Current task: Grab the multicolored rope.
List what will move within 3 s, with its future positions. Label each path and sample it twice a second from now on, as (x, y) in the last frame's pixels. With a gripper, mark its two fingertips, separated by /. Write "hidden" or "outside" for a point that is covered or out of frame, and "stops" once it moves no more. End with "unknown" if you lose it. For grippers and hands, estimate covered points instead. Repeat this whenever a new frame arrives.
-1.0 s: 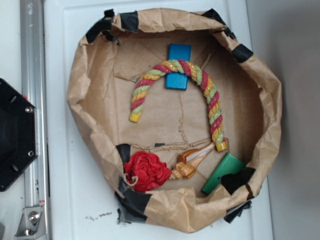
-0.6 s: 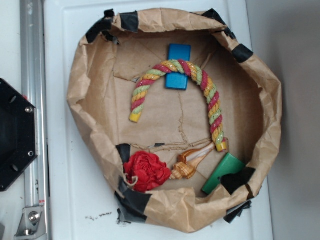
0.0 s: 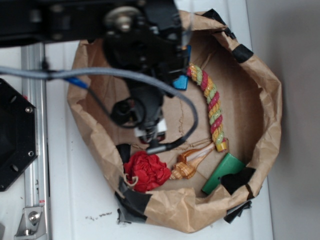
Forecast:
multicolored rope: (191, 71) (192, 71) (195, 71) (194, 74) (189, 74) (165, 91) (162, 104)
robot's right gripper: (133, 61)/(147, 114) (133, 63)/(145, 107) (148, 66)/(162, 105) (154, 71)/(164, 92) (144, 70)/(154, 87) (123, 69)/(131, 94) (149, 73)/(155, 105)

